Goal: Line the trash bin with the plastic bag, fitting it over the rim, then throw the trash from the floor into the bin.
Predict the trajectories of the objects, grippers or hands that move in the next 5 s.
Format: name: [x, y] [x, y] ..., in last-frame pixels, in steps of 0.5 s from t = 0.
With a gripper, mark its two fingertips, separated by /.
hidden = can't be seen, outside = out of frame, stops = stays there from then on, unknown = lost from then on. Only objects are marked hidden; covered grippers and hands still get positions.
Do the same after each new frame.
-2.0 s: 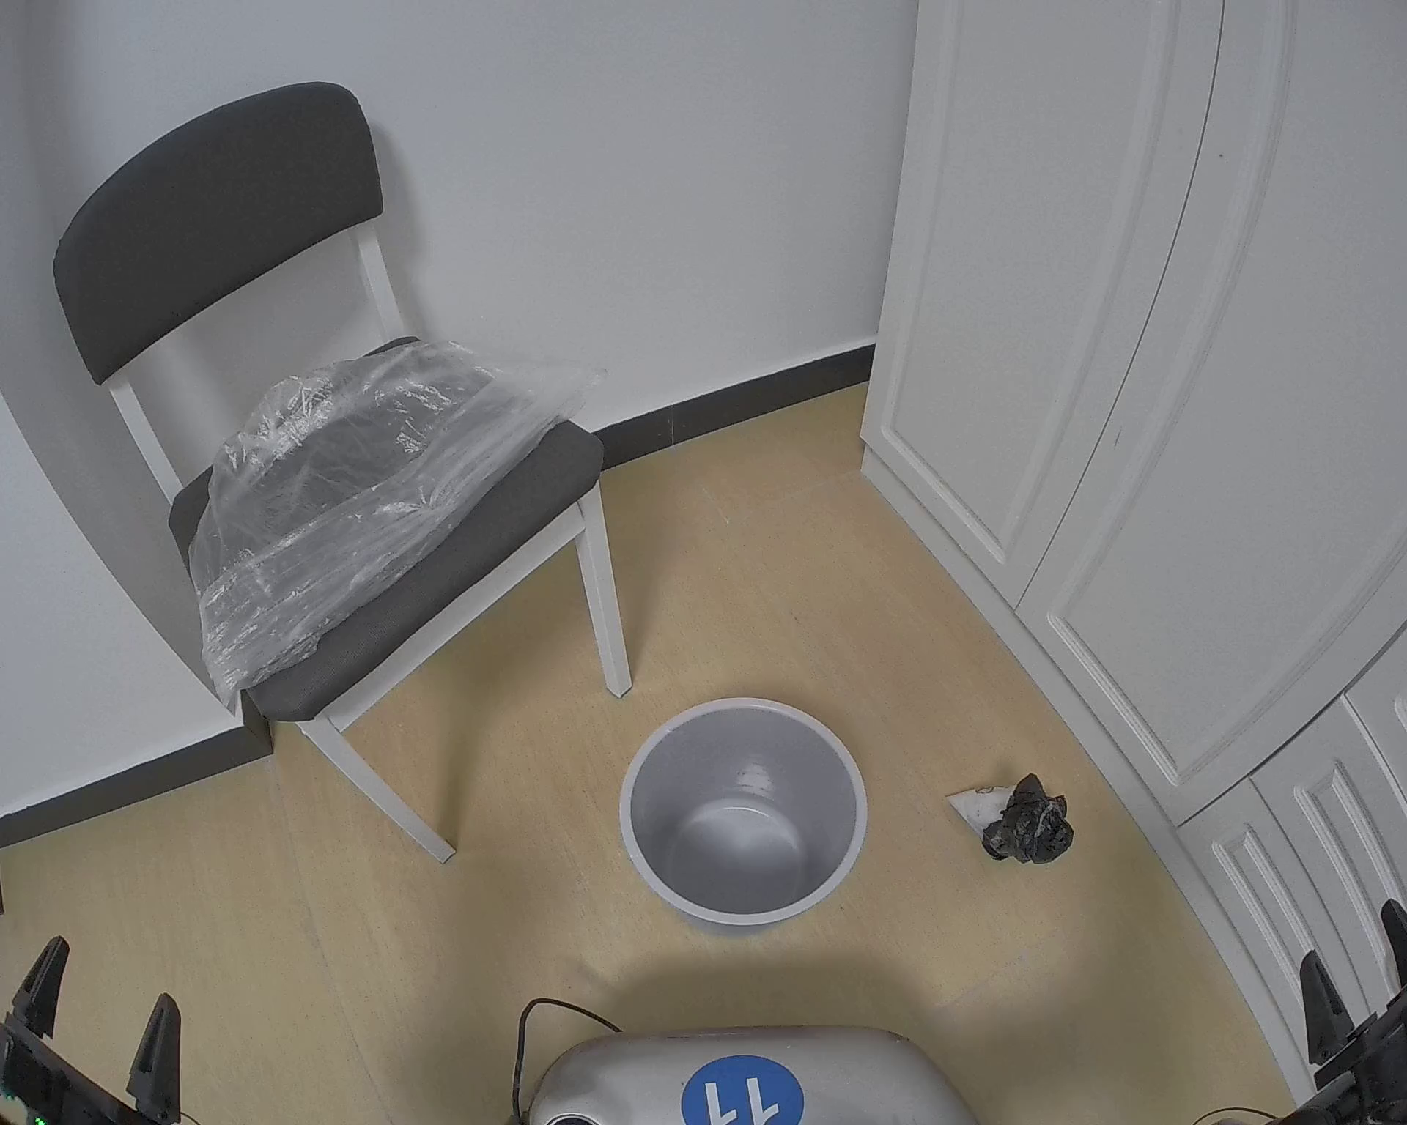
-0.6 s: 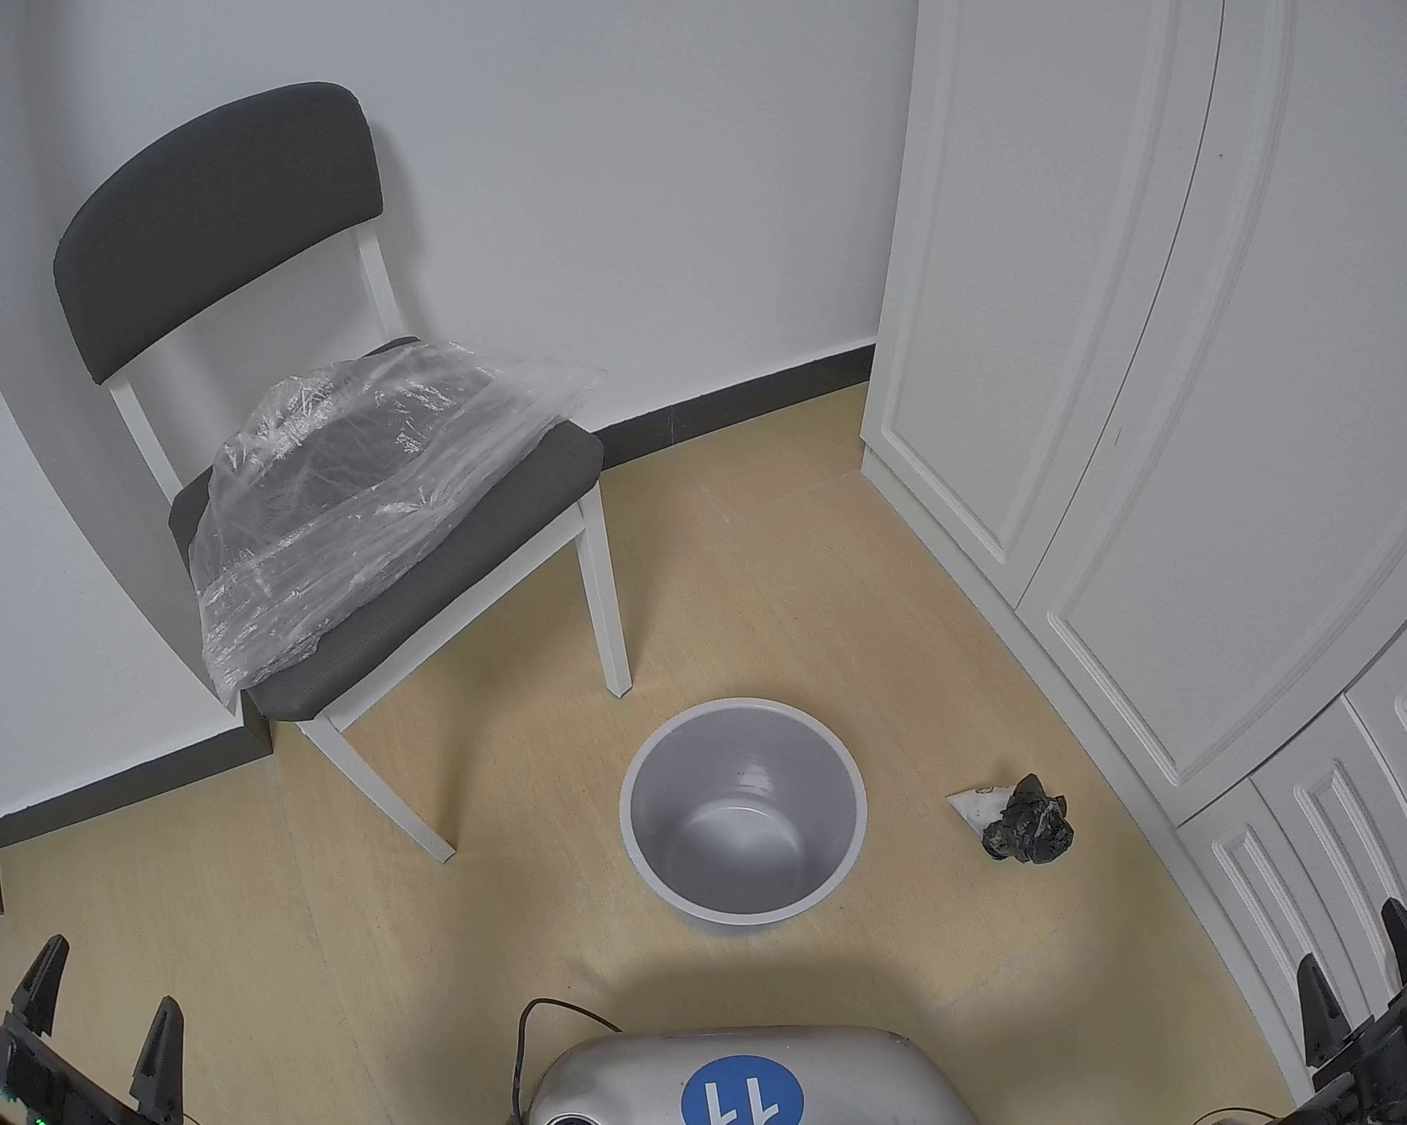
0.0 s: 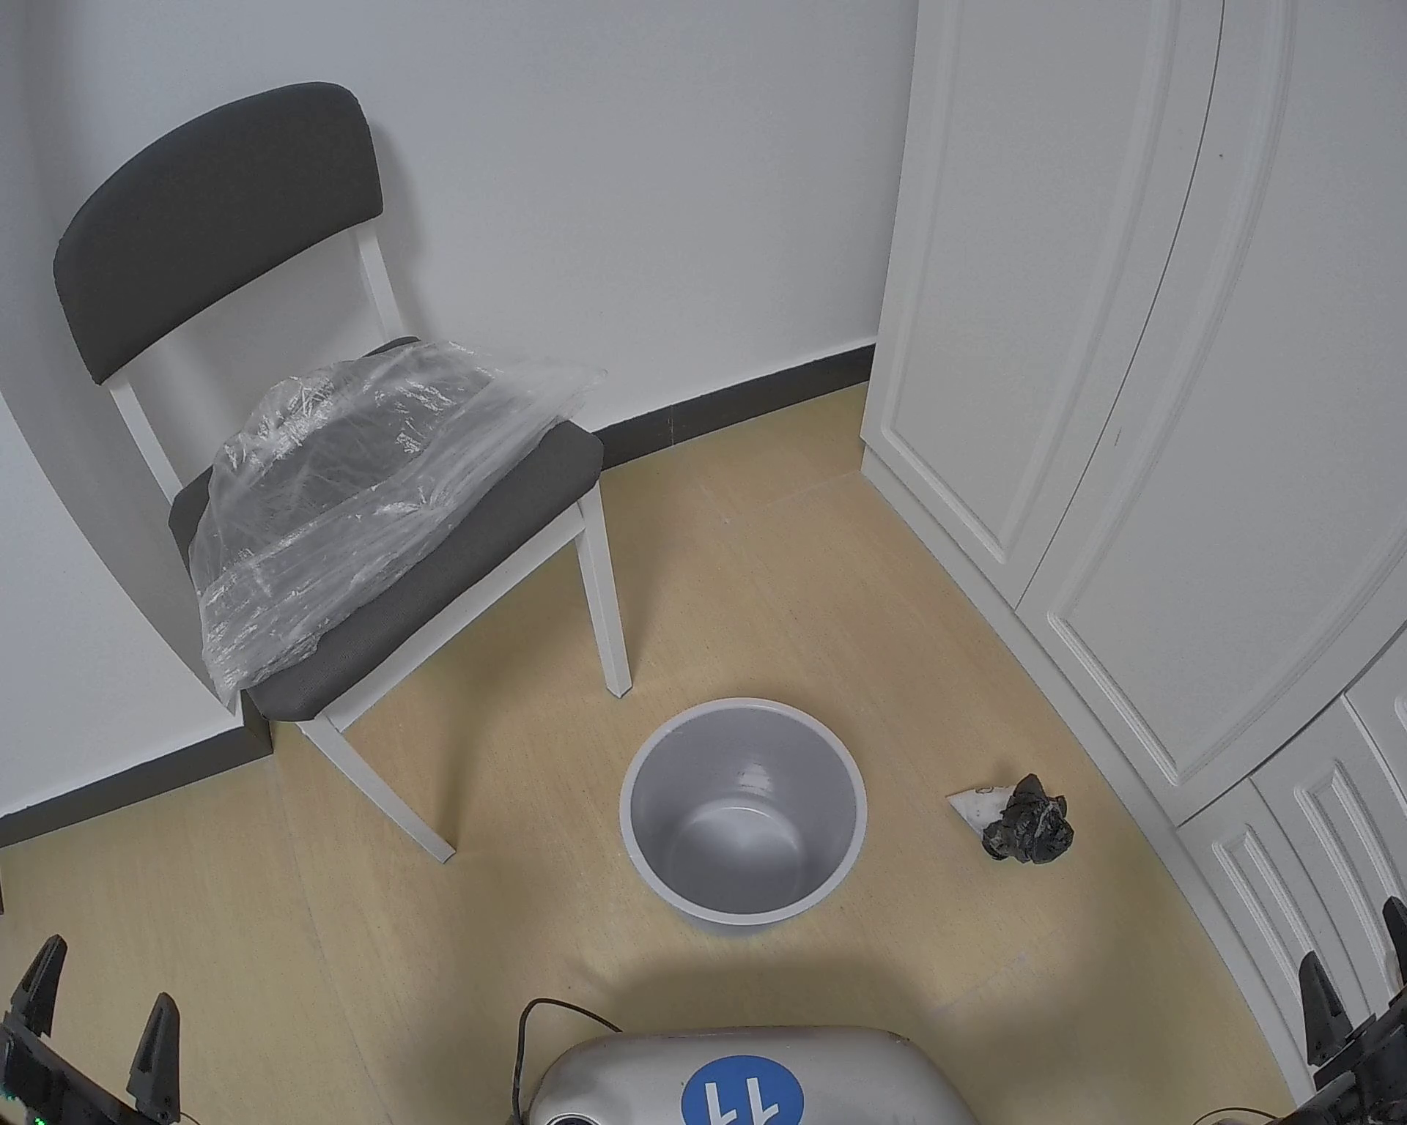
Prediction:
clear plastic bag: [358, 499] [358, 499] [358, 499] [358, 499] [358, 499] [358, 499] [358, 499] [354, 483] [349, 466] stops
robot's left gripper: [62, 942]/[164, 995] [32, 910]/[122, 961] outside/[89, 940] outside/[91, 734] [91, 643]/[210, 677] [160, 661]/[275, 709] [167, 642]/[274, 678] [137, 605]/[236, 623] [108, 564]/[204, 558] [133, 579]/[228, 578] [140, 578]/[233, 592]
robot's right gripper: [1311, 956]/[1388, 904] [1343, 928]/outside outside [1370, 551]/outside [1265, 512]/[1340, 556] [1289, 475]/[1359, 527] [1302, 464]/[1371, 520] [1315, 451]/[1380, 510] stops

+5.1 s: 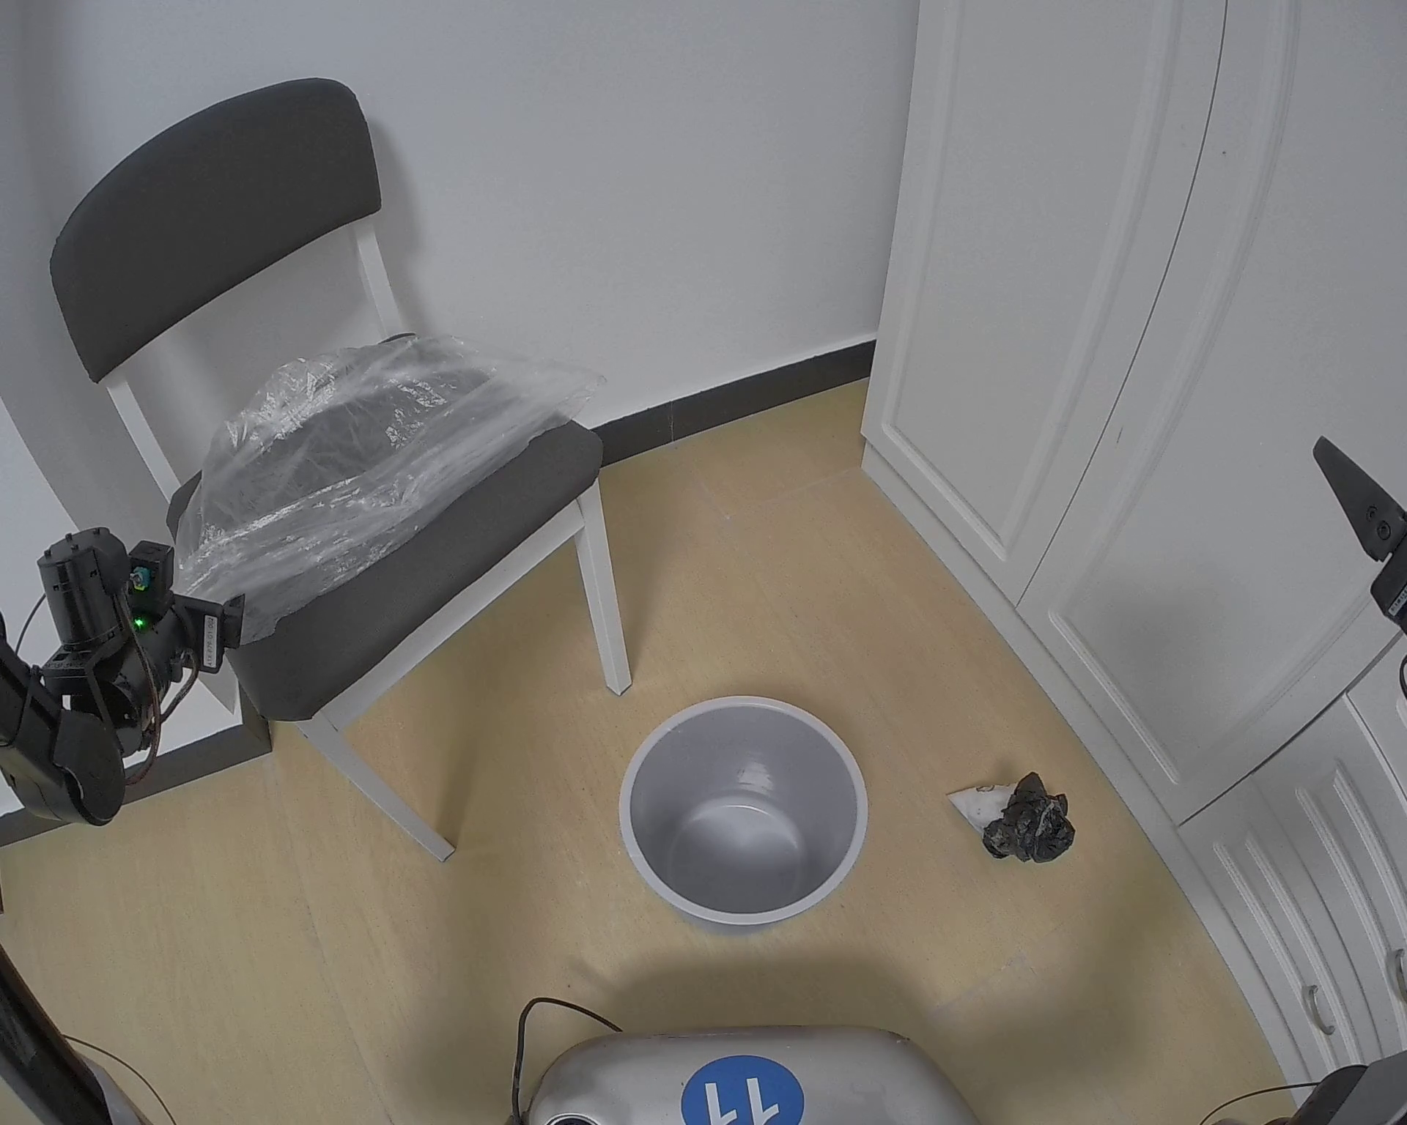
clear plastic bag: [352, 472] [352, 472] [352, 472] [356, 470] [372, 468] [408, 472] [457, 490] [493, 492] [538, 503] [589, 525] [619, 551]
robot's left gripper: [140, 575]/[233, 594] [131, 554]/[219, 598] [137, 552]/[224, 603] [184, 565]/[189, 568] [222, 555]/[227, 558] [297, 539]/[303, 540] [365, 516]/[372, 515] [419, 498]/[426, 497] [452, 465]/[460, 464] [469, 438]/[478, 437] [488, 422]/[497, 421]
robot's right gripper: [1323, 445]/[1384, 504] [1322, 449]/[1384, 507] [1321, 452]/[1383, 509] [1306, 480]/[1370, 528] [1276, 533]/[1348, 557] [1245, 570]/[1323, 583] [1099, 598]/[1193, 615] [981, 679]/[1085, 684] [950, 728]/[1058, 722] [932, 732]/[1039, 732] [924, 740]/[1028, 744]

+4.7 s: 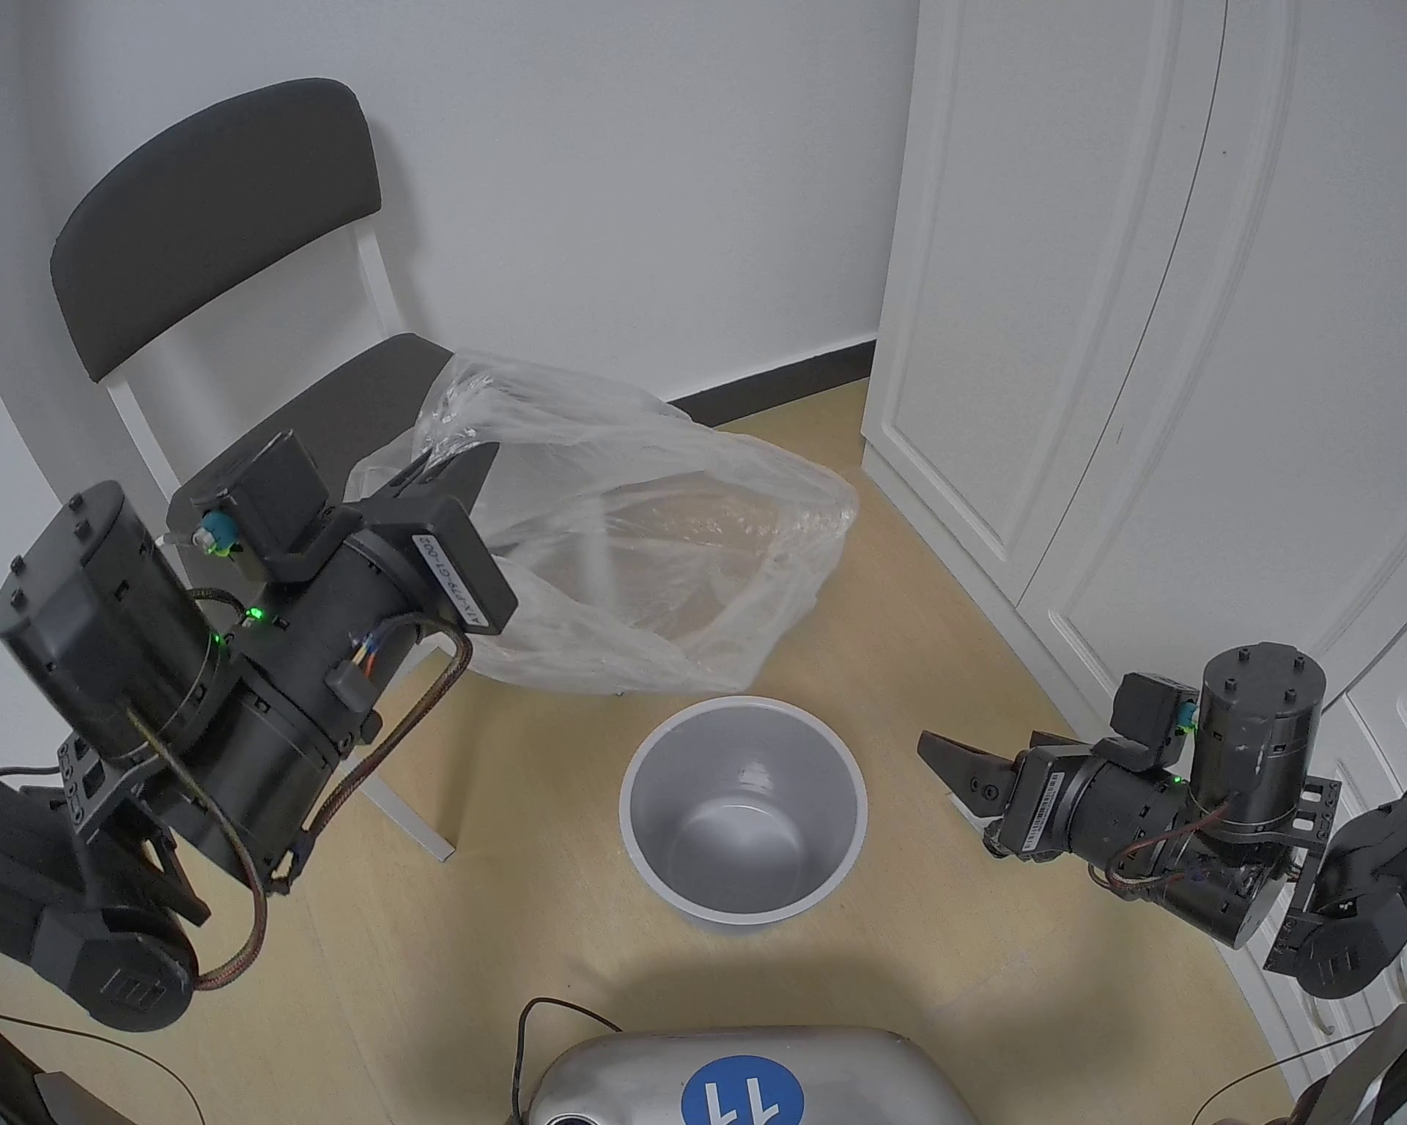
clear plastic bag: [609, 534] [626, 563] [643, 591] [652, 605] [649, 596] [647, 586] [645, 600] [644, 606] [663, 636] [721, 700] [747, 738]
robot's left gripper: [478, 435]/[487, 434] [490, 412]/[499, 410] [485, 391]/[495, 389] [474, 376]/[484, 374] [461, 345]/[471, 342] [461, 338]/[471, 334] [461, 341]/[470, 338] [466, 345]/[476, 342] [479, 381]/[490, 379] [533, 539]/[544, 541] [509, 589]/[519, 592]
robot's right gripper: [928, 738]/[1034, 738] [920, 747]/[1024, 751] [927, 748]/[1029, 753] [927, 743]/[1024, 750] [936, 718]/[1020, 725] [929, 706]/[1009, 715] [919, 750]/[1001, 755] [919, 750]/[1001, 754] [964, 750]/[971, 750] [1017, 682]/[1021, 682] [1039, 680]/[1044, 680]

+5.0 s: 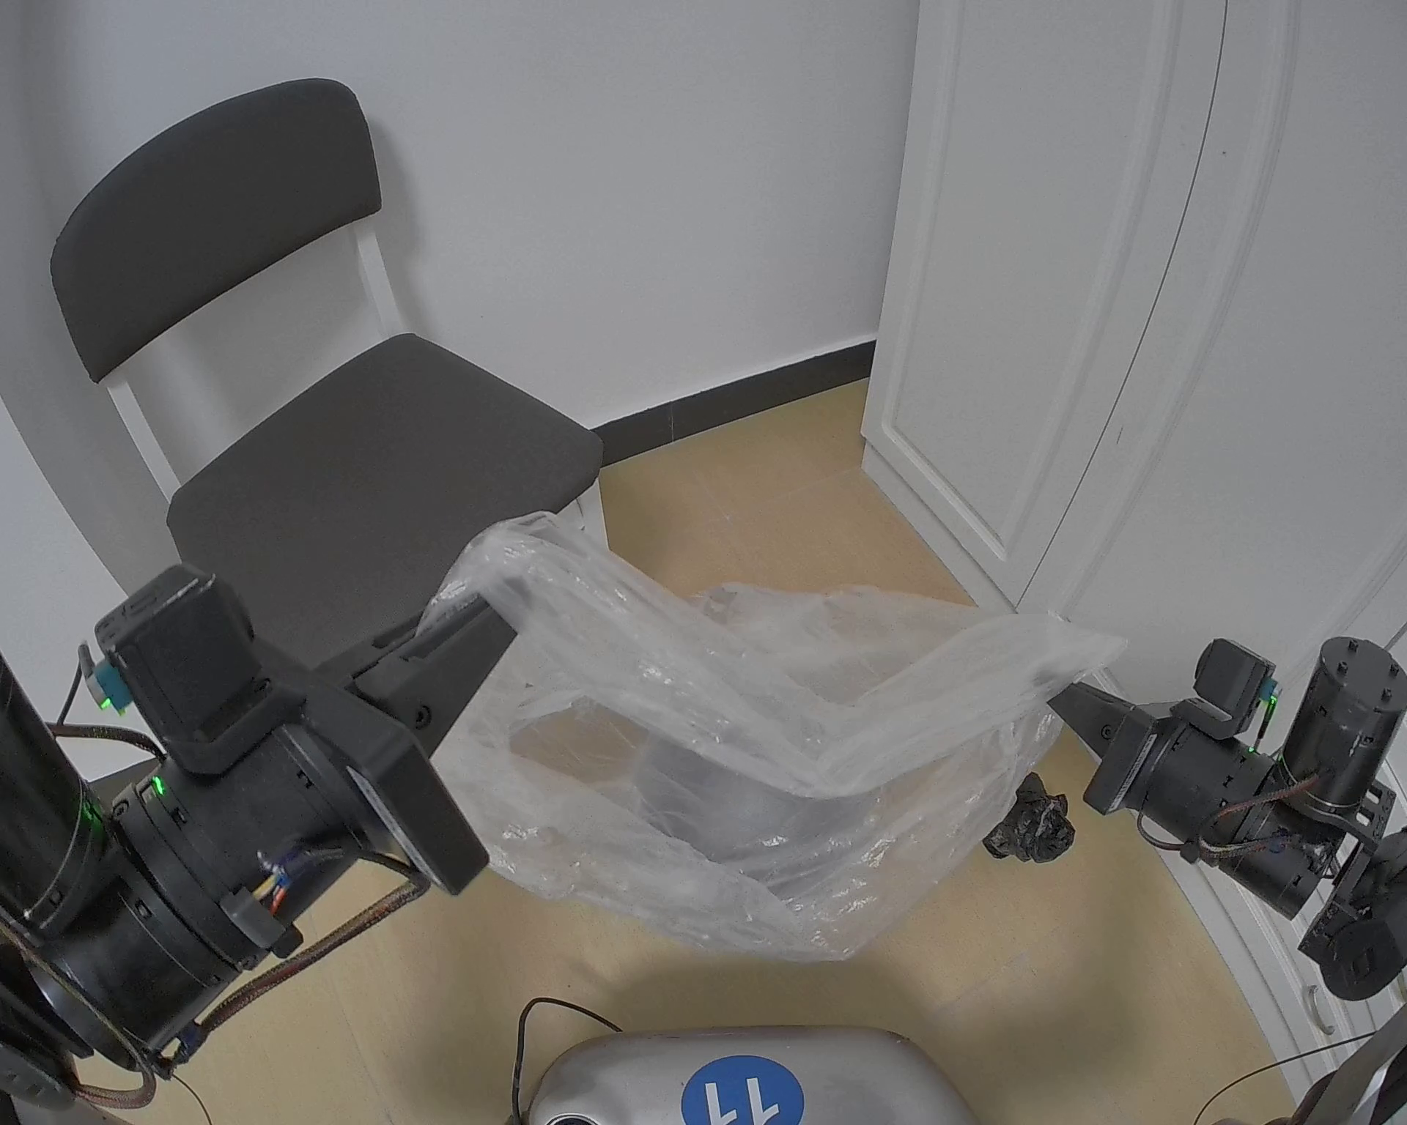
clear plastic bag: [747, 738] [817, 790] [873, 842] [850, 800] [835, 778] [840, 773] [824, 780] [848, 801] [872, 822] [868, 820] [843, 799]
robot's left gripper: [509, 589]/[519, 592] [555, 636]/[565, 639] [564, 789]/[574, 795] [489, 746]/[498, 750] [470, 726]/[479, 730] [450, 713]/[458, 717] [434, 710]/[442, 714] [444, 715]/[452, 719] [536, 742]/[544, 746] [610, 745]/[619, 748] [642, 698]/[651, 700]
robot's right gripper: [1039, 680]/[1044, 680] [1081, 719]/[1085, 718] [1167, 682]/[1171, 680] [1206, 706]/[1210, 702] [1223, 714]/[1227, 710] [1241, 715]/[1245, 711] [1254, 720]/[1258, 716] [1252, 716]/[1256, 712] [1217, 735]/[1221, 731] [1132, 716]/[1136, 712] [1018, 673]/[1022, 672]

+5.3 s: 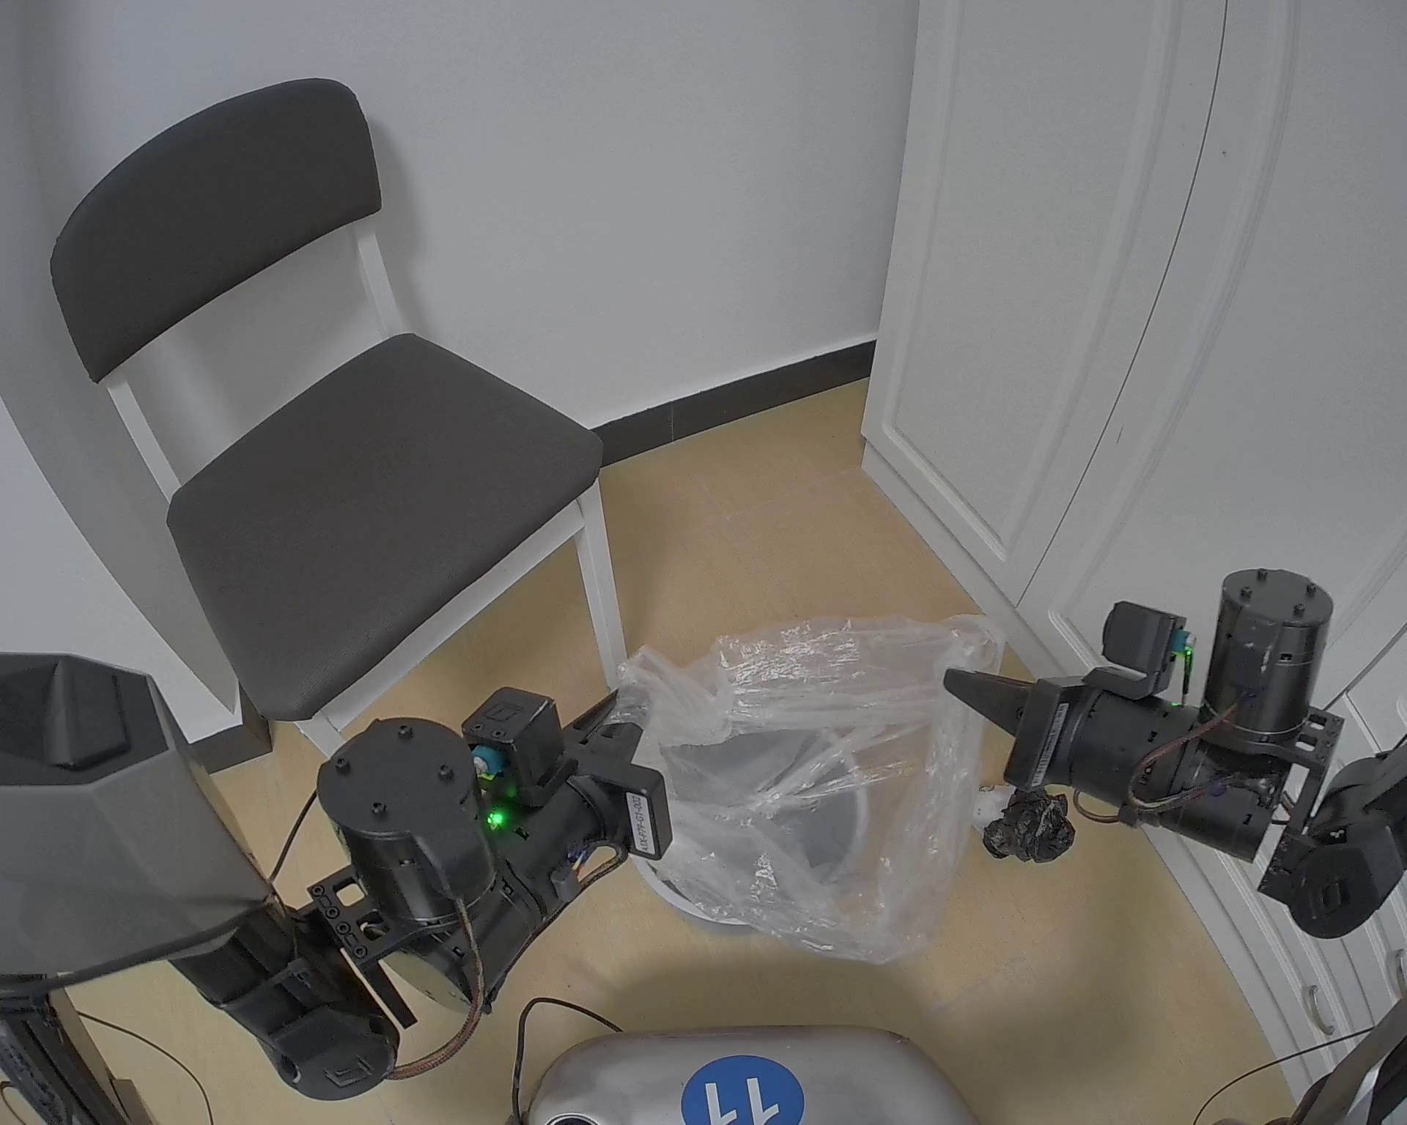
clear plastic bag: [816, 776] [785, 776] [793, 777] [807, 781] [840, 799] [817, 807] [781, 811] [768, 824] [765, 842] stops
robot's left gripper: [632, 695]/[640, 697] [621, 663]/[629, 663] [634, 664]/[641, 664] [680, 667]/[686, 666] [746, 690]/[752, 689] [687, 697]/[693, 696] [600, 697]/[605, 696] [564, 754]/[569, 754] [534, 864]/[540, 865] [514, 871]/[520, 872] [507, 866]/[513, 867]
robot's right gripper: [950, 679]/[955, 678] [920, 703]/[924, 704] [938, 724]/[941, 725] [966, 734]/[969, 735] [983, 722]/[986, 722] [975, 745]/[978, 745] [945, 799]/[949, 799] [951, 820]/[955, 820] [978, 818]/[981, 818] [993, 822]/[996, 822] [1002, 814]/[1005, 814]

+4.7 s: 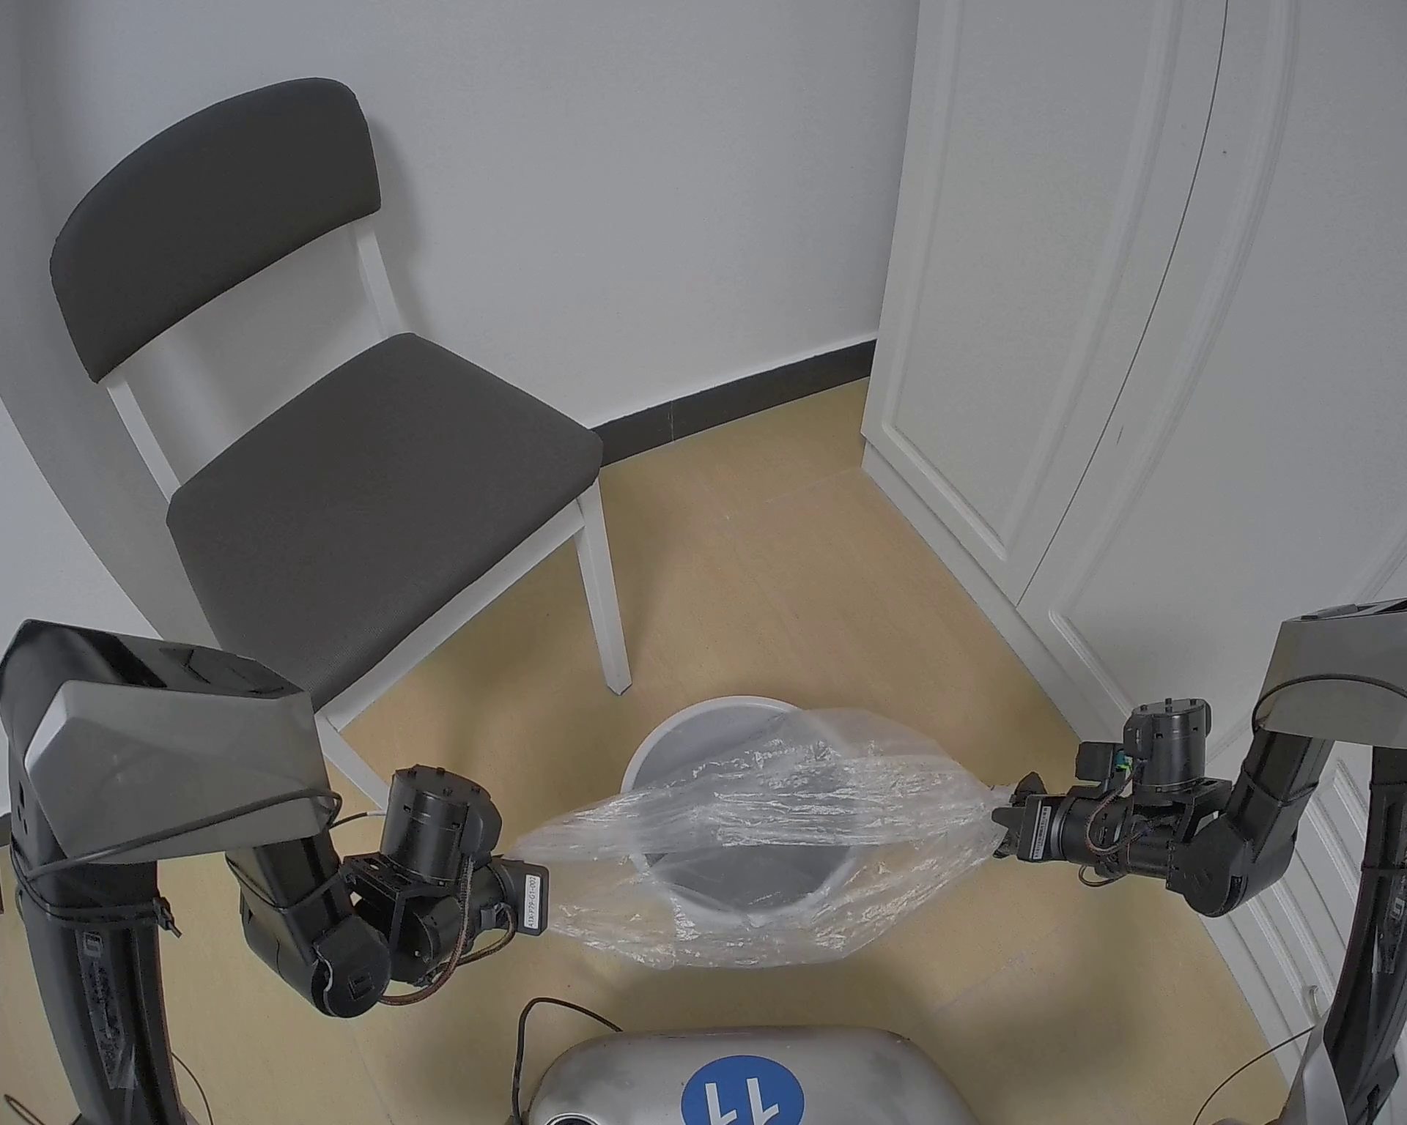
clear plastic bag: [765, 844] [765, 855] [752, 838] [748, 842] [739, 856] [738, 868] [744, 856] [735, 851] [736, 866] [735, 856] [734, 847]
robot's left gripper: [511, 862]/[517, 863] [511, 884]/[516, 885] [502, 851]/[508, 852] [503, 849]/[509, 849] [453, 884]/[459, 886] [467, 905]/[473, 907] [475, 890]/[480, 892] [504, 884]/[509, 886] [499, 922]/[504, 925] [519, 898]/[525, 900] [524, 889]/[530, 891]
robot's right gripper: [997, 815]/[1000, 815] [993, 829]/[997, 828] [968, 827]/[971, 827] [947, 822]/[951, 823] [989, 877]/[993, 876] [989, 872]/[993, 871] [972, 845]/[976, 844] [940, 841]/[944, 840] [953, 856]/[958, 854] [952, 844]/[956, 842] [943, 833]/[948, 832]

